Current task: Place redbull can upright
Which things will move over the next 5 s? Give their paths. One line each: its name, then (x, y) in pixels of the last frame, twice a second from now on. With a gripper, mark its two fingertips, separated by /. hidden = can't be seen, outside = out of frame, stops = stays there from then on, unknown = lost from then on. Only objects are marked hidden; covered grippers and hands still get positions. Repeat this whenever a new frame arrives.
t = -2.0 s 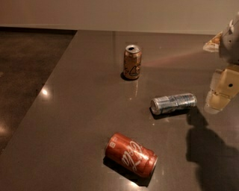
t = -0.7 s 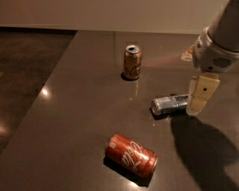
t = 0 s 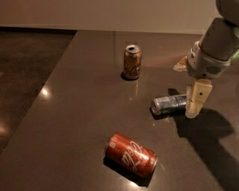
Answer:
silver and blue Red Bull can: (174, 104) (174, 104) (174, 104) (174, 102) (175, 97) (176, 88) (177, 73) (174, 66) (172, 64) (171, 62) (171, 57)
robot gripper with yellow fingers: (190, 116)/(174, 69) (191, 119)/(172, 75) (185, 117)/(168, 84) (180, 113)/(167, 89) (180, 104)/(170, 85) (179, 93)/(171, 79) (180, 79)/(171, 66) (176, 71)/(167, 59) (173, 67)/(164, 57) (172, 66)/(162, 55) (174, 62)/(161, 51)

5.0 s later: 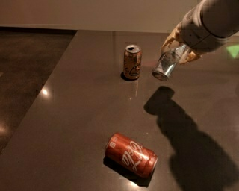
silver and blue Red Bull can: (171, 57) (171, 54) (168, 53) (167, 56) (167, 61) (168, 61) (167, 60) (167, 62) (167, 69) (171, 74) (174, 78)
robot gripper with yellow fingers: (174, 62)/(161, 51) (177, 58)/(163, 49) (174, 58)/(161, 51) (172, 60)/(159, 55) (171, 59)/(158, 60) (174, 57)/(159, 63) (174, 55)/(158, 63) (174, 58)/(158, 65) (174, 65)/(159, 72) (179, 70)/(163, 78) (183, 75)/(167, 82)

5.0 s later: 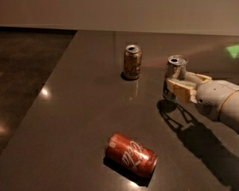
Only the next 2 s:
silver and blue Red Bull can: (174, 78) (177, 82) (178, 85) (178, 87) (177, 88)
robot gripper with yellow fingers: (183, 75)/(167, 82) (185, 78)/(169, 86) (186, 81)/(170, 88) (188, 82)/(167, 92) (190, 83)/(163, 95)

